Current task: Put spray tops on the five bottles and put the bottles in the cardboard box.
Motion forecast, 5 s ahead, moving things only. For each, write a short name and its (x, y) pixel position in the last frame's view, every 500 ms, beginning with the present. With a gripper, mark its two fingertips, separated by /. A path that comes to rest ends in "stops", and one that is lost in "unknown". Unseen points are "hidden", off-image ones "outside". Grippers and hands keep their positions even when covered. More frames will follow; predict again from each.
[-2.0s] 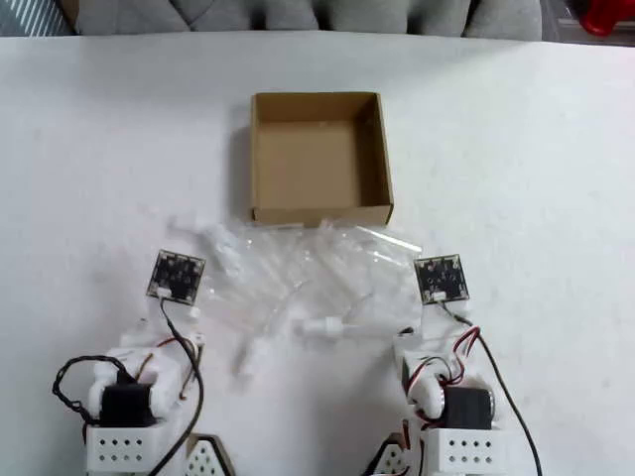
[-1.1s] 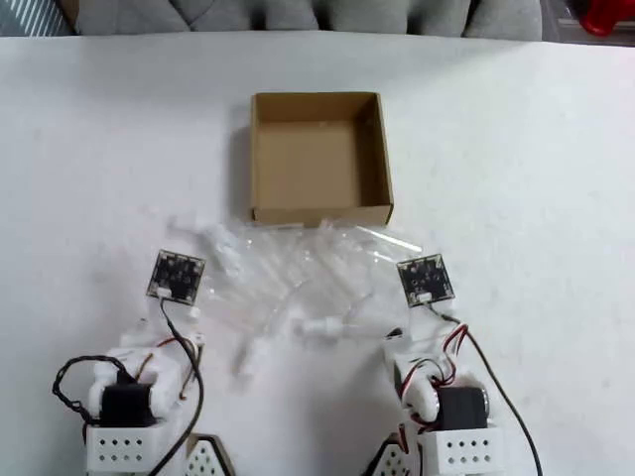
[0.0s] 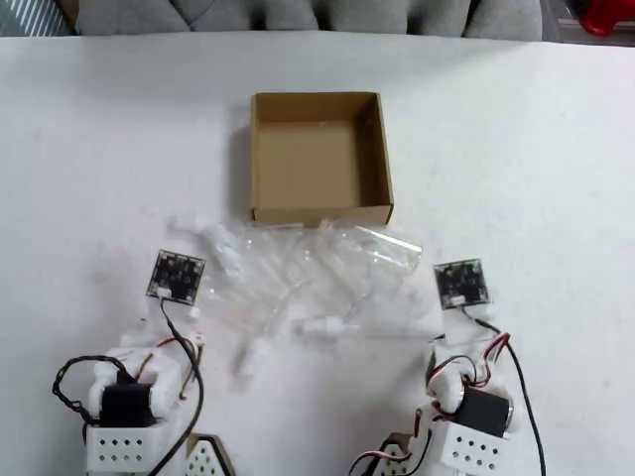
clear plastic bottle: (232, 300) (232, 300) (232, 300) (232, 300) (232, 300) (231, 301) (223, 306) (218, 306) (214, 305) (210, 303) (206, 302)
white spray top with tube: (262, 340) (262, 340) (262, 340) (262, 340) (262, 340) (256, 343) (240, 354) (234, 358) (229, 362) (223, 364) (217, 366)
white spray top with tube: (238, 266) (238, 266) (238, 266) (238, 266) (238, 266) (238, 266) hidden (229, 249) (229, 246) (228, 244) (228, 241)
left gripper: (179, 296)/(189, 297) (178, 293)/(189, 295) (164, 273)/(177, 275) (159, 264)/(174, 266) (187, 264)/(220, 267) (214, 284)/(266, 299) (209, 293)/(259, 303) (197, 296)/(248, 295) (193, 293)/(244, 294) (190, 288)/(238, 290) (188, 283)/(232, 286)

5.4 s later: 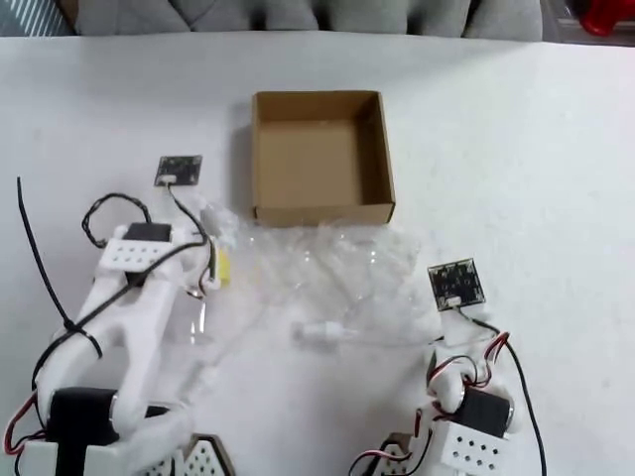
clear plastic bottle: (202, 300) (210, 301) (217, 301) (217, 301) (216, 301) (212, 301) (208, 302) (203, 303) (205, 305) (207, 306) (201, 298)
white spray top with tube: (227, 239) (235, 231) (243, 222) (243, 222) (240, 231) (235, 248) (237, 255) (239, 262) stops
clear plastic bottle: (276, 262) (282, 264) (289, 267) stops
left gripper: (186, 279)/(227, 283) (186, 278)/(246, 284) (187, 278)/(264, 286) (184, 281)/(260, 287) (179, 285)/(249, 286) (175, 288)/(235, 283) (178, 290)/(231, 287) (180, 293)/(227, 291) (182, 293)/(232, 292) (185, 295)/(233, 300) (182, 287)/(227, 294)

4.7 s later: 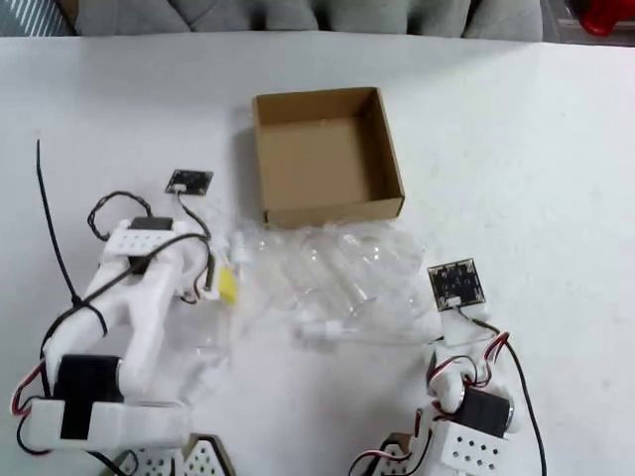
clear plastic bottle: (208, 306) (196, 292) (189, 282) (188, 279) (187, 277) (185, 276) (177, 275) stops
left gripper: (187, 296)/(233, 303) (180, 281)/(222, 288) (174, 270)/(219, 275) (171, 266)/(217, 270) (170, 264)/(214, 267) (168, 264)/(213, 266) (160, 263)/(206, 265) stops
right gripper: (449, 301)/(460, 301) (449, 301)/(460, 301) (460, 303)/(471, 303) (396, 312)/(405, 306) (339, 323)/(346, 311) (313, 341)/(316, 324) (301, 354)/(305, 324) (314, 348)/(318, 315) (318, 345)/(321, 317) (319, 343)/(322, 321) (329, 332)/(335, 312)

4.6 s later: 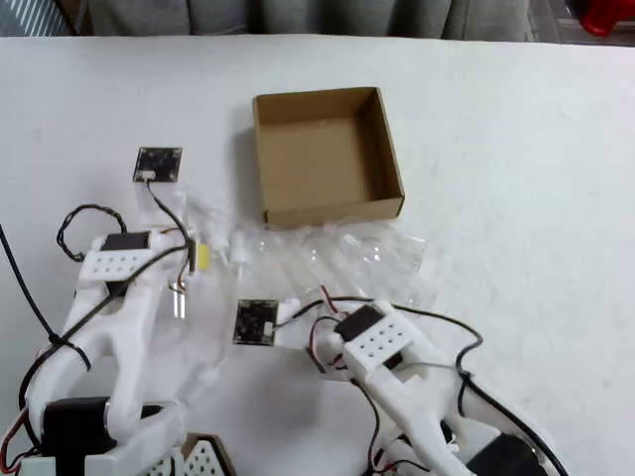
clear plastic bottle: (180, 277) (176, 272) (173, 268) (166, 250) (190, 204) (253, 208) (268, 225) (271, 232) (273, 239) stops
white spray top with tube: hidden hidden hidden hidden hidden (441, 148) (456, 141) (448, 129) (374, 100) (345, 117) (316, 135)
left gripper: (162, 265)/(206, 268) (158, 262)/(203, 264) (155, 258)/(200, 261) (149, 242)/(195, 243) (171, 196)/(226, 197) (230, 194)/(295, 206) (246, 204)/(311, 221) (252, 207)/(315, 222) (254, 213)/(314, 228) stops
right gripper: (319, 342)/(322, 322) (332, 329)/(338, 309) (344, 316)/(354, 296) (365, 289)/(381, 267) (404, 200)/(436, 182) (415, 135)/(459, 138) (429, 124)/(475, 122) (424, 105)/(469, 96) (352, 75)/(405, 77) (322, 98)/(371, 95) (293, 120)/(336, 113)

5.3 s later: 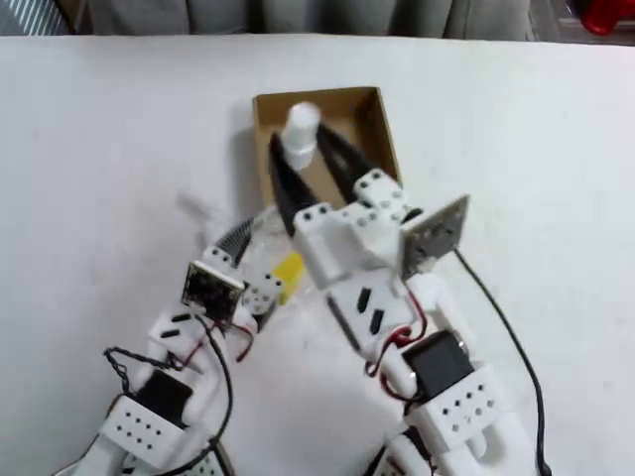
clear plastic bottle: (272, 243) (272, 244) (272, 245) (272, 246) (272, 246) (267, 244) (245, 228) (226, 202) (220, 196) stops
white spray top with tube: (299, 146) (291, 169) (284, 191) (278, 203) (277, 205) (272, 202) (245, 180) (219, 154) (213, 150) stops
left gripper: (254, 217)/(313, 232) (254, 217)/(313, 232) (255, 217)/(313, 233) (255, 217)/(313, 233) (255, 217)/(313, 233) (249, 216)/(308, 231) (222, 206)/(283, 217) (201, 192)/(258, 193) (196, 188)/(251, 188) stops
right gripper: (275, 134)/(316, 124) (267, 146)/(302, 133) (259, 158)/(289, 141) (270, 154)/(288, 145) (291, 145)/(303, 142) (356, 143)/(369, 141) (397, 170)/(419, 168) (382, 159)/(408, 153) (374, 164)/(401, 159) (371, 163)/(397, 158) (369, 159)/(393, 154)

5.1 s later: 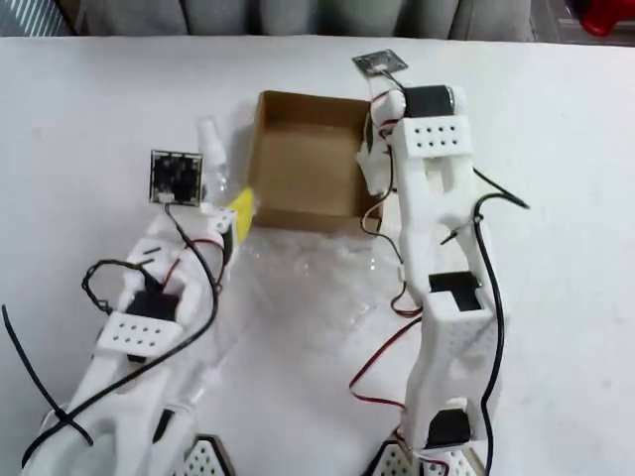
clear plastic bottle: (219, 194) (208, 187) (200, 180) (202, 176) (214, 175) (222, 177) (237, 200) (240, 207) (241, 208) (242, 166) (243, 117)
white spray top with tube: (212, 149) (188, 143) (169, 139) (168, 136) (182, 135) (188, 138) (203, 159) (202, 173) (196, 185) (199, 140) (202, 83)
left gripper: (195, 187)/(250, 187) (186, 183)/(235, 177) (180, 178)/(223, 166) (185, 172)/(225, 158) (198, 170)/(239, 158) (205, 174)/(246, 163) (217, 191)/(262, 187) (217, 198)/(264, 195) (215, 202)/(263, 197) (206, 158)/(265, 152) (208, 106)/(270, 102)
right gripper: (368, 159)/(392, 154) (351, 188)/(372, 180) (315, 233)/(332, 221) (264, 274)/(275, 262) (234, 279)/(242, 269) (221, 281)/(229, 272) (225, 279)/(233, 269) (232, 274)/(240, 264) (241, 269)/(249, 259) (294, 243)/(302, 239) (311, 235)/(319, 232)

